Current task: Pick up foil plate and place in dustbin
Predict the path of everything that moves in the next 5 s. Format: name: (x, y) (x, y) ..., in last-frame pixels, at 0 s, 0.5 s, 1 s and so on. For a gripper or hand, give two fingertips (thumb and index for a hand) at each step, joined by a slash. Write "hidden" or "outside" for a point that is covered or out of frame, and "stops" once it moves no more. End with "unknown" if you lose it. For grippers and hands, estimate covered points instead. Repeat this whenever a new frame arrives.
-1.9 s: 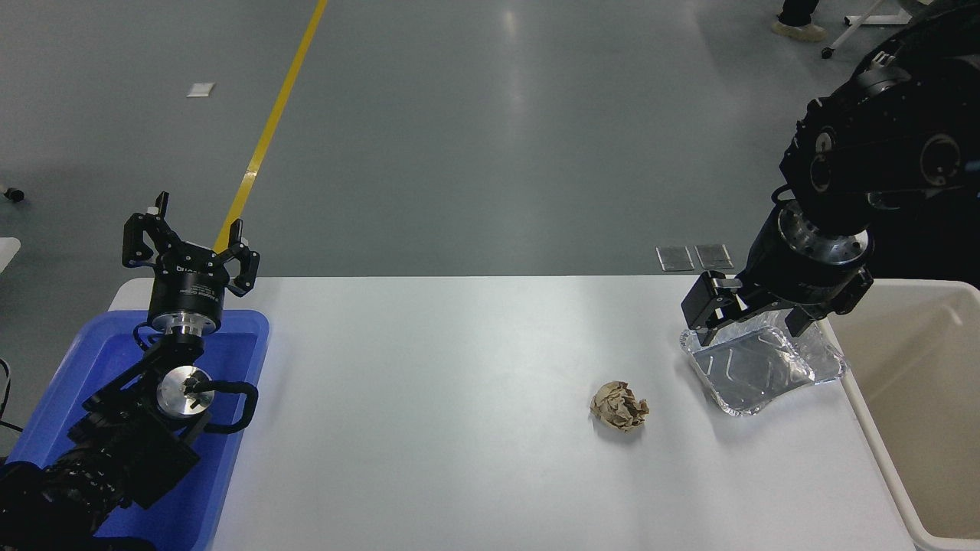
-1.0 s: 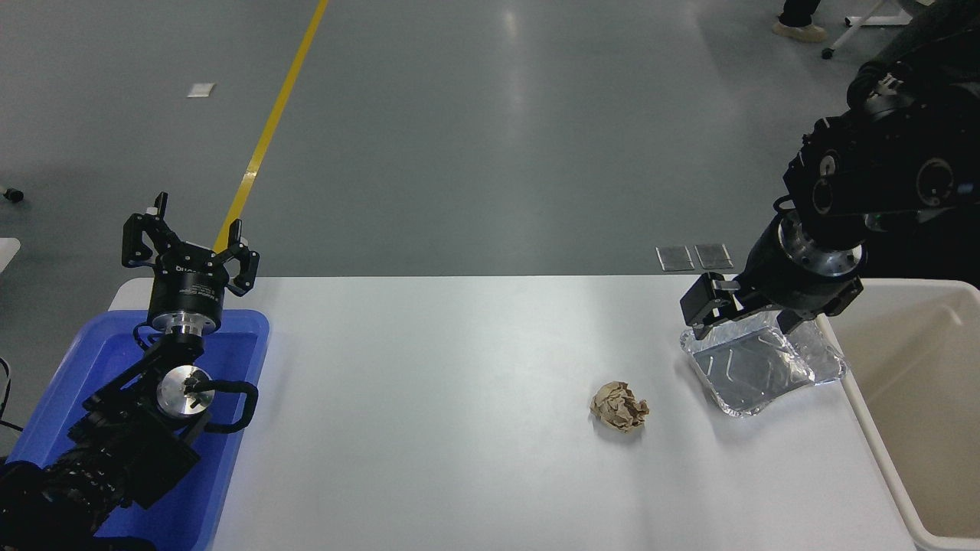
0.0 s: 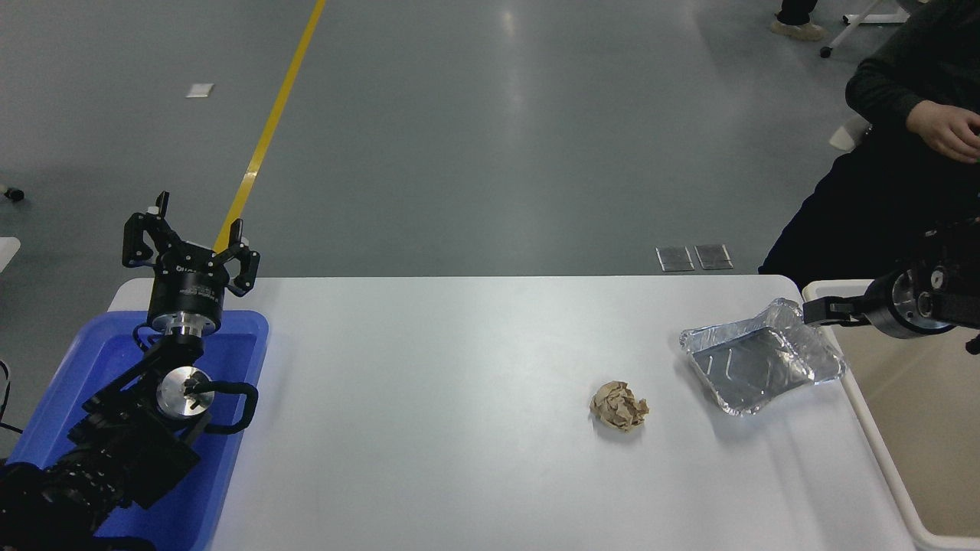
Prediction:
aluminium foil tray: (761, 360) (761, 360) (761, 360) (761, 360) (761, 360) (761, 360) (761, 360) (761, 359) (760, 357) (803, 305) (910, 220)
robot's right gripper: (821, 316)/(894, 316) (816, 314)/(867, 358) (823, 349)/(857, 406) (784, 365)/(816, 418) (789, 362)/(814, 399) (796, 357)/(832, 391) (783, 361)/(826, 395) (790, 378)/(805, 390) (797, 387)/(797, 387) (825, 348)/(825, 348) (958, 247)/(958, 247)

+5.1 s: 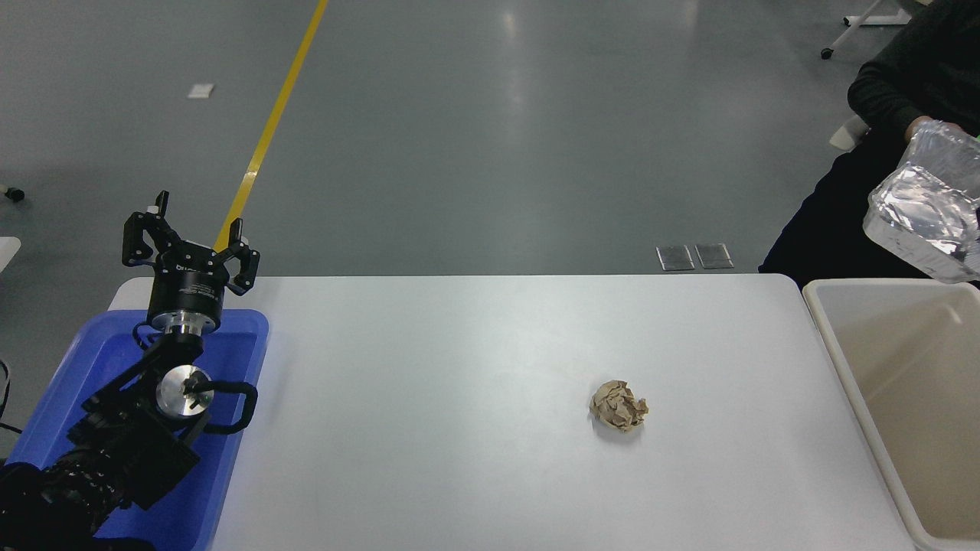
aluminium foil tray: (936, 204) hidden hidden hidden (953, 384) (916, 418) hidden hidden hidden hidden hidden
person's hand: outside (975, 138)/(968, 176) (975, 136)/(968, 167) (975, 137)/(968, 169) (977, 135)/(973, 165) (973, 142)/(968, 169) (964, 157)/(955, 189) (960, 153)/(943, 187) (949, 139)/(932, 161) (943, 122)/(934, 144) outside
robot's right gripper: outside outside outside outside outside outside (978, 284)/outside (859, 214)/(912, 254) (760, 232)/(828, 244) (689, 288)/(762, 289) (684, 309)/(762, 294)

